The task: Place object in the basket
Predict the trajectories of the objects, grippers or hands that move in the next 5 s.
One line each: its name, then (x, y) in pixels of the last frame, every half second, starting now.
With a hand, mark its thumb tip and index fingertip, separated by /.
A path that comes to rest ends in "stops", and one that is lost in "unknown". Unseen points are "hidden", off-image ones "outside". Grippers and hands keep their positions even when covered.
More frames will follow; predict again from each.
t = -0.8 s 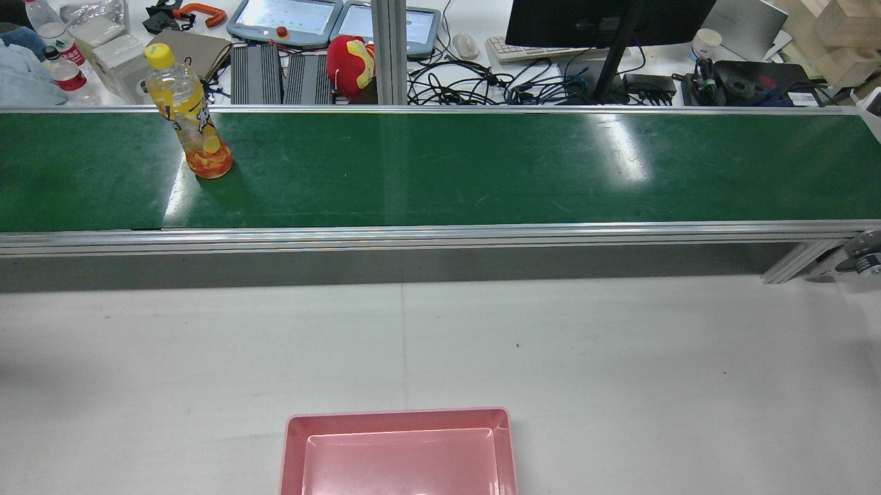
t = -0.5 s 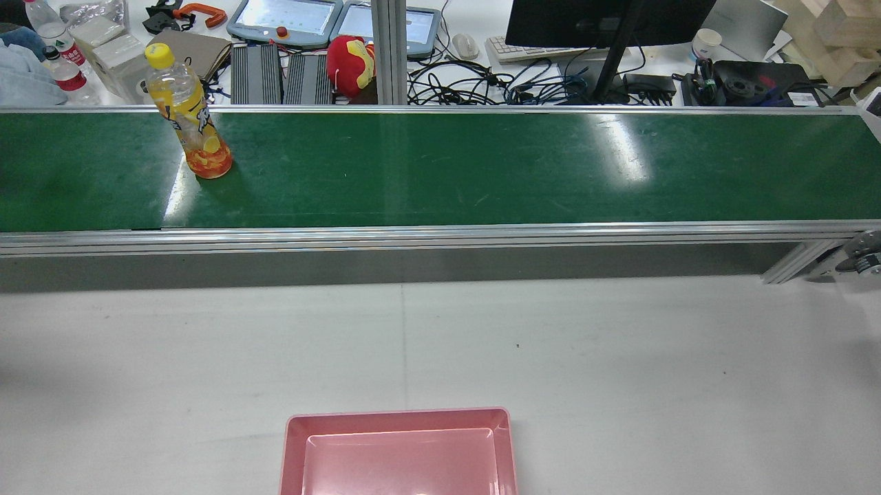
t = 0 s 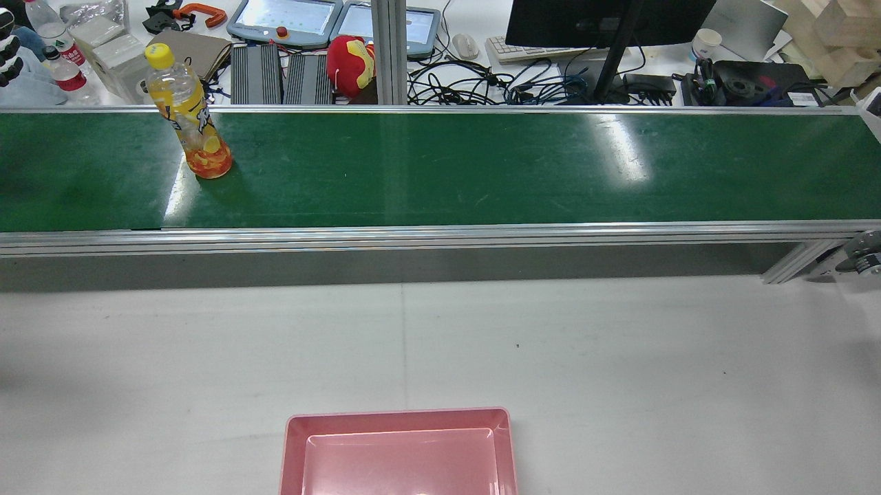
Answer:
yellow-capped drink bottle: (189, 115) (189, 115) (189, 115) (189, 115) (189, 115) (195, 113) (196, 112) (193, 112) (236, 132) (308, 241) (381, 351)
five-fingered robot hand: (0, 140)/(14, 28) (50, 158)/(51, 33) (123, 169)/(117, 44) (167, 177)/(154, 62) (183, 184)/(172, 73) (201, 162)/(200, 53) (209, 136)/(215, 49) (199, 108)/(211, 80) (244, 136)/(262, 106) (317, 262)/(341, 223) (391, 388)/(421, 339)

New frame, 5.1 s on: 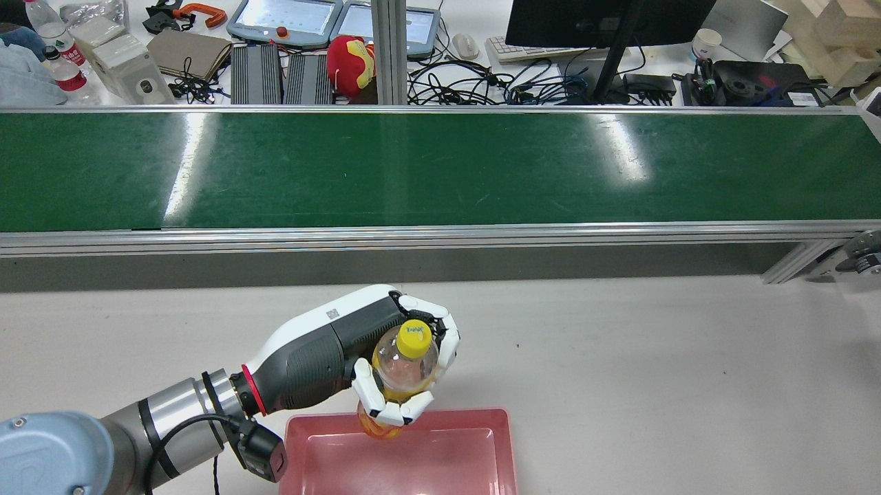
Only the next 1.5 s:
yellow-capped drink bottle: (399, 378) (413, 443) (391, 462) (377, 466)
five-fingered robot hand: (409, 419)/(440, 368) (420, 488)/(459, 439) (387, 494)/(441, 453) (363, 494)/(442, 432)

